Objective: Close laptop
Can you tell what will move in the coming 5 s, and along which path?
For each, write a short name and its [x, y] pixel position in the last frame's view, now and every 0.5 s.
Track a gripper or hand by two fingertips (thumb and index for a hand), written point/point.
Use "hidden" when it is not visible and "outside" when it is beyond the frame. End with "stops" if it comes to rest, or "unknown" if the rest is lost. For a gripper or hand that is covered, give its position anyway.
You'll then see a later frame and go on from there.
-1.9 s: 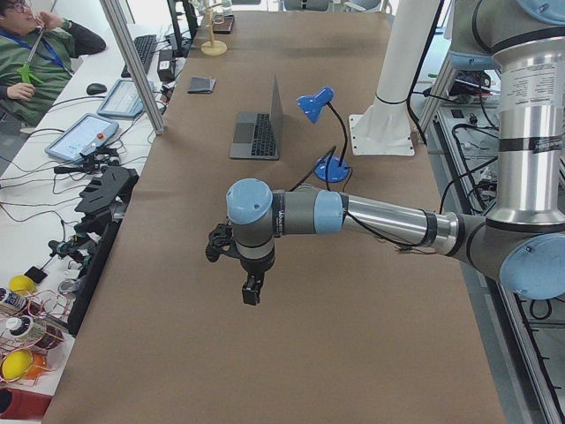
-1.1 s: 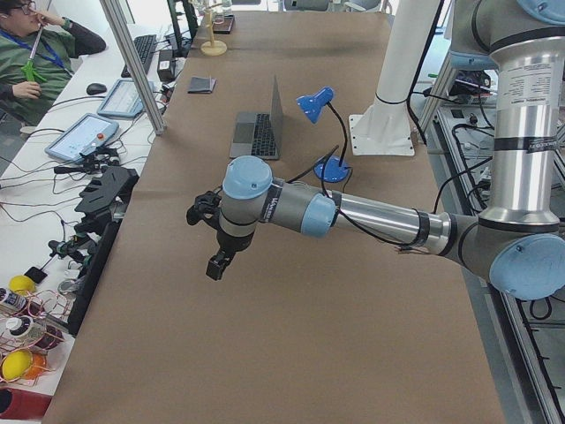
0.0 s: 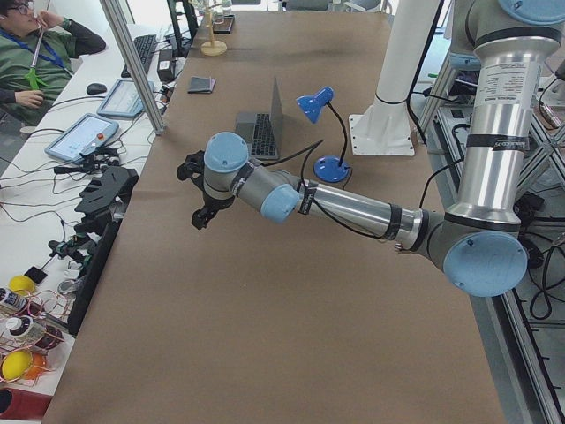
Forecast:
left gripper: [196, 228]/[200, 226] [217, 198]/[221, 197] [238, 169]/[241, 167] [259, 140]/[261, 138] [268, 130]/[270, 129] [275, 122]/[277, 120] [277, 122]/[278, 120] [278, 121]/[280, 119] [276, 121]/[278, 120] [273, 122]/[275, 120] [267, 122]/[269, 121]
right gripper: outside outside outside [295, 42]/[297, 40] [300, 51]/[302, 49] [305, 63]/[307, 61] [300, 69]/[302, 67] [295, 75]/[297, 73] [288, 77]/[290, 76] [280, 79]/[282, 77] [272, 81]/[274, 80]

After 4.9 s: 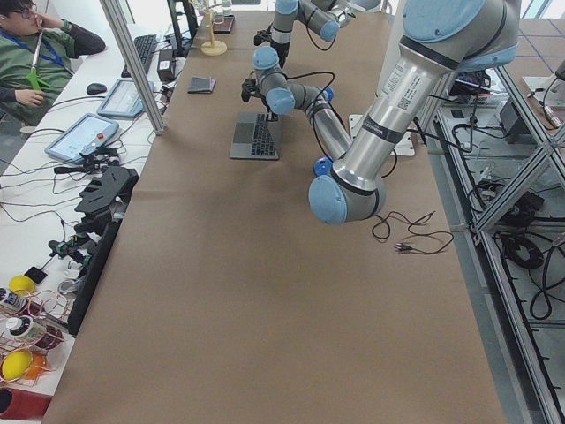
left gripper: [271, 122]/[273, 120] [257, 124]/[259, 122] [246, 127]/[248, 126] [237, 132]/[240, 130] [228, 137]/[231, 135] [228, 143]/[230, 142] [229, 149]/[231, 147] [228, 144]/[231, 142] [227, 139]/[230, 137] [223, 151]/[227, 150] [213, 193]/[219, 192]
right gripper: [275, 80]/[276, 79] [265, 84]/[267, 82] [256, 91]/[258, 89] [248, 98]/[250, 97] [240, 106]/[242, 105] [238, 113]/[240, 112] [237, 118]/[239, 116] [236, 107]/[238, 105] [235, 96]/[237, 94] [235, 89]/[237, 87] outside

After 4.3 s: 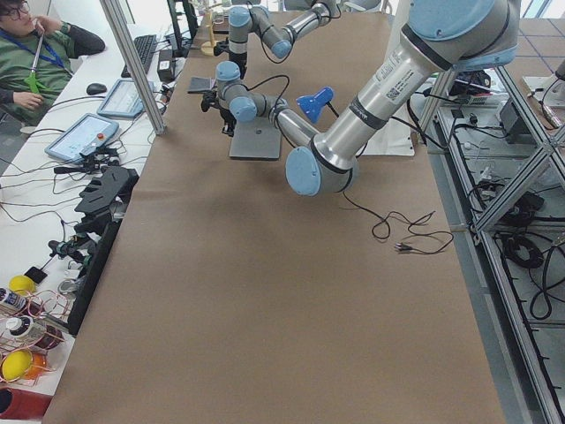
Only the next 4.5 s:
left gripper: [227, 136]/[230, 134] [217, 177]/[222, 177] [207, 219]/[215, 219] [209, 257]/[218, 256] [224, 291]/[231, 289] [239, 326]/[244, 321] [247, 331]/[252, 327] [252, 337]/[256, 332] [256, 342]/[260, 337] [259, 345]/[262, 340]
hand on the left: [38, 94]/[43, 98] [38, 93]/[43, 98] [38, 93]/[43, 97] [38, 93]/[43, 97] [38, 93]/[43, 98] [38, 94]/[43, 98] [38, 94]/[43, 98] [38, 90]/[44, 95] [39, 85]/[45, 91] [39, 82]/[45, 88]

